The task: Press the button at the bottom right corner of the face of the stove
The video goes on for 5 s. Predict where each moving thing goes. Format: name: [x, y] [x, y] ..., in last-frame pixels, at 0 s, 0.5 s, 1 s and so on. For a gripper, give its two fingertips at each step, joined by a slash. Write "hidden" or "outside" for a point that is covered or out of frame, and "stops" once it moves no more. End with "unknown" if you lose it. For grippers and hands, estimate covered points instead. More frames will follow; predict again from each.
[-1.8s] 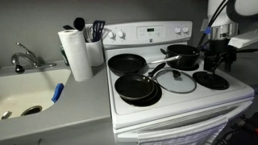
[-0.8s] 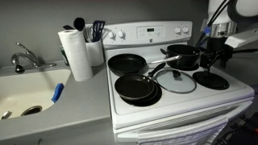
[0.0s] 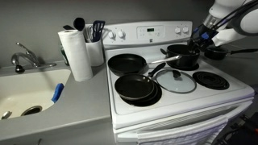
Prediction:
black robot gripper: [191, 52]/[189, 51] [192, 43]/[190, 41] [193, 33]/[191, 31] [192, 31]/[191, 30] [190, 33]/[189, 32] [182, 35]/[181, 33] [176, 33]/[175, 32] [175, 32]/[173, 30] [171, 32]/[169, 30] [166, 32]/[165, 31] [164, 33]/[162, 32]

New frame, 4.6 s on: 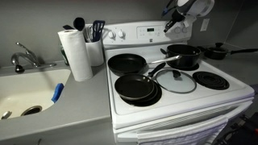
black robot gripper: [165, 32]/[164, 31] [163, 34]/[161, 32] [161, 35]/[159, 34] stops

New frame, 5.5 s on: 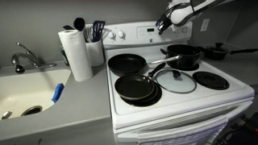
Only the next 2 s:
black robot gripper: [160, 35]/[159, 33] [164, 30]/[163, 29] [165, 26]/[164, 25] stops

